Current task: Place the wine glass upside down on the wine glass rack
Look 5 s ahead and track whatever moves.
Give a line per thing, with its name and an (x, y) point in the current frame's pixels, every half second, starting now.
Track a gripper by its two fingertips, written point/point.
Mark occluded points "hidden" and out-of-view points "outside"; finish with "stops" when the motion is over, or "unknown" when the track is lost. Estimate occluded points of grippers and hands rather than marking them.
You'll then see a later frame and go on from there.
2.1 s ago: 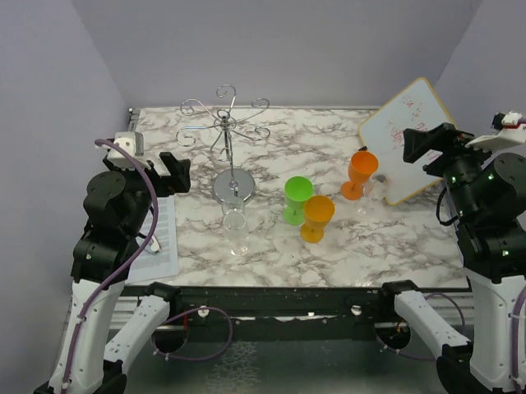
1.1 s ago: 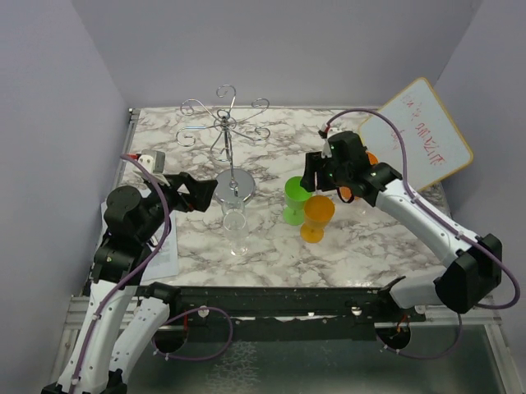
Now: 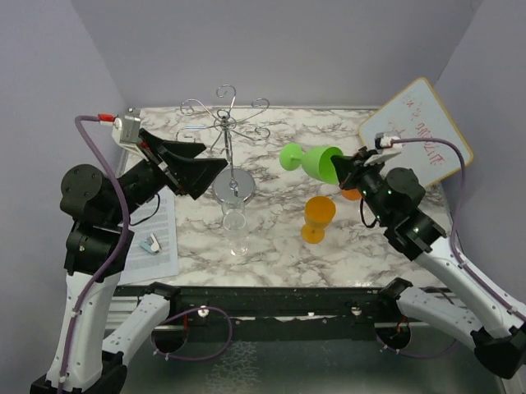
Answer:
green wine glass: (314, 163) (345, 144) (346, 137) (347, 143) (338, 143) (321, 146) (316, 155) (313, 158) (315, 153) (306, 133) (286, 107)
robot's left gripper: (207, 144)/(227, 157) (251, 133)/(261, 129) (309, 141)/(318, 129) (321, 125)/(324, 116) (315, 120)/(315, 120) (311, 121)/(312, 121) (319, 145)/(319, 145) (318, 148)/(318, 149) (312, 150)/(317, 157) (271, 134)/(297, 159) (196, 129)/(228, 133)
robot's right gripper: (335, 156)/(335, 156) (368, 144)/(368, 144) (366, 141)/(366, 141) (364, 147)/(364, 147) (363, 160)/(369, 161) (369, 176)/(384, 177) (328, 165)/(337, 160) (322, 149)/(325, 153) (317, 142)/(317, 142) (320, 114)/(320, 114) (283, 89)/(283, 89)

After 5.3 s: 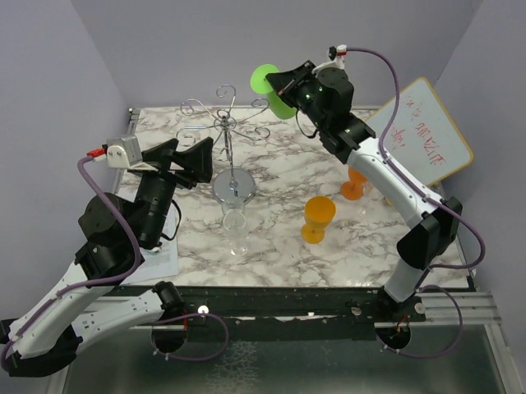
green wine glass: (275, 92) (255, 109) (256, 116) (267, 115) (269, 113) (261, 120) (263, 127) stops
robot's left gripper: (179, 138)/(212, 138) (170, 140)/(203, 138) (167, 141)/(200, 140) (170, 143)/(202, 142) (174, 143)/(206, 142) (173, 143)/(207, 142) (186, 144)/(221, 146) (195, 146)/(230, 150) (231, 145)/(263, 156) (242, 148)/(273, 159) (247, 149)/(277, 159)
robot's right gripper: (270, 77)/(270, 77) (246, 95)/(246, 95) (247, 102)/(247, 102) (263, 97)/(263, 97) (263, 90)/(263, 90) (257, 86)/(265, 93) (258, 86)/(274, 95) (315, 122)/(337, 124) (324, 199)/(346, 197) (326, 219)/(340, 217) (333, 217)/(333, 217)

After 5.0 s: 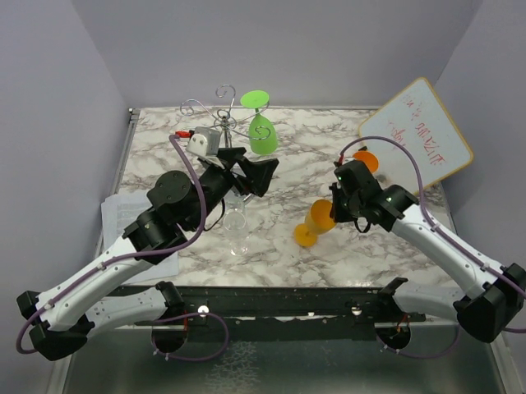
yellow-orange wine glass: (316, 222) (326, 191) (335, 161) (331, 164) (333, 164) (332, 165) (325, 162) (321, 163) (325, 173) (327, 179) (333, 178)
robot's left gripper: (247, 149)/(277, 160) (263, 162)/(287, 164) (283, 163)/(291, 154) (302, 164)/(308, 154) (313, 151)/(315, 147) (315, 144)/(315, 144) (314, 142)/(314, 142) (313, 148)/(313, 149) (327, 167)/(327, 167) (331, 176)/(331, 177) (321, 176)/(331, 200)
robot's right gripper: (333, 214)/(333, 214) (355, 178)/(355, 178) (359, 165)/(359, 165) (350, 167)/(350, 167) (349, 168)/(349, 168) (351, 171)/(351, 171) (348, 189)/(357, 182) (370, 184)/(380, 179) (350, 167)/(357, 166) (335, 166)/(338, 169) (340, 168)/(340, 168)

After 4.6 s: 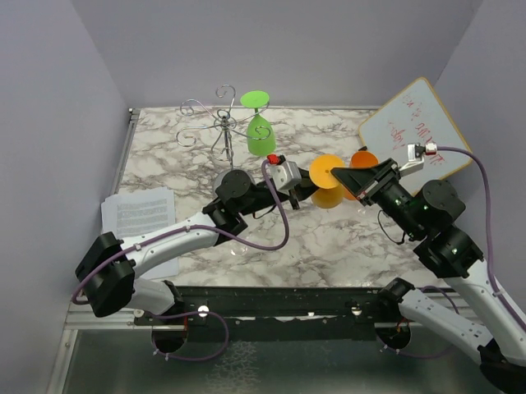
yellow-orange wine glass: (327, 181) (335, 177) (335, 171) (328, 161) (301, 145) (216, 108) (150, 85) (164, 118) (177, 128) (192, 129) (200, 120)
robot's left gripper: (331, 178)/(331, 178) (319, 184)/(329, 206) (327, 178)/(330, 182) (329, 181)/(329, 181) (316, 141)/(316, 141) (247, 64)/(247, 64) (157, 88)/(157, 88) (165, 102)/(165, 102) (174, 109)/(174, 109) (187, 110)/(187, 110) (195, 101)/(195, 101)
robot's right gripper: (334, 169)/(334, 169) (343, 168)/(343, 168) (339, 172)/(339, 172) (333, 176)/(335, 176) (354, 176)/(361, 174) (358, 177)/(367, 174) (359, 177)/(367, 175) (360, 175)/(369, 174) (355, 176)/(365, 177) (354, 176)/(363, 178) (349, 175)/(359, 177)

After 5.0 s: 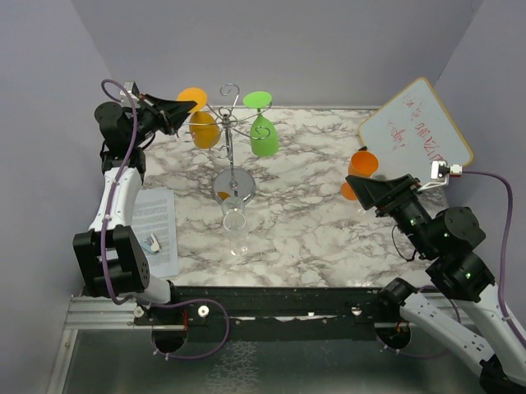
yellow-orange wine glass: (201, 120) (201, 117) (190, 114) (188, 123) (191, 133) stops
robot's left gripper: (195, 101)/(195, 101) (196, 99)/(196, 99) (182, 96)/(182, 96) (183, 106)/(183, 105) (182, 117)/(183, 109) (171, 137)/(179, 120) (150, 142)/(166, 125) (173, 177)/(199, 179) (200, 214)/(221, 211) (211, 216)/(231, 212) (225, 215)/(233, 214)
robot's right gripper: (349, 175)/(359, 177) (346, 173)/(356, 177) (344, 173)/(355, 176) (345, 173)/(355, 176) (344, 173)/(355, 176) (333, 176)/(349, 180) (316, 194)/(336, 194) (314, 204)/(335, 204) (309, 213)/(329, 215) (297, 214)/(314, 217) (292, 215)/(308, 217)

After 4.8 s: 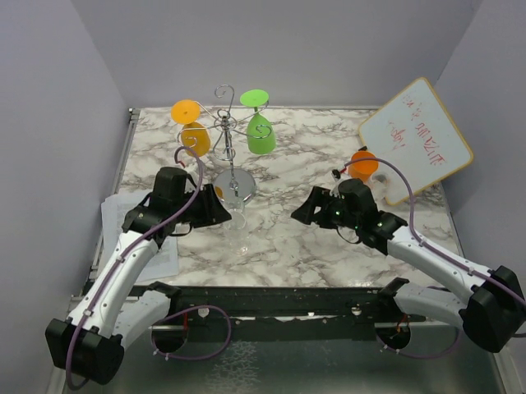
clear wine glass: (237, 232) (244, 235) (255, 225) (266, 216) (273, 208) (279, 199) (286, 202) (293, 204) (298, 206) (294, 189) (289, 172)
robot's left gripper: (221, 218)/(231, 216) (232, 220)/(237, 220) (233, 223)/(233, 223) (247, 213)/(247, 213) (262, 201)/(262, 201) (266, 193)/(266, 193) (267, 195)/(267, 195) (251, 199)/(267, 201) (226, 200)/(253, 204) (236, 188)/(265, 196) (249, 149)/(281, 158)
robot's right gripper: (293, 215)/(309, 218) (292, 215)/(308, 218) (287, 217)/(300, 224) (294, 207)/(300, 222) (303, 193)/(304, 212) (300, 188)/(299, 205) (296, 190)/(296, 194) (298, 190)/(298, 193) (309, 194)/(310, 195) (304, 193)/(306, 191) (287, 175)/(288, 173)

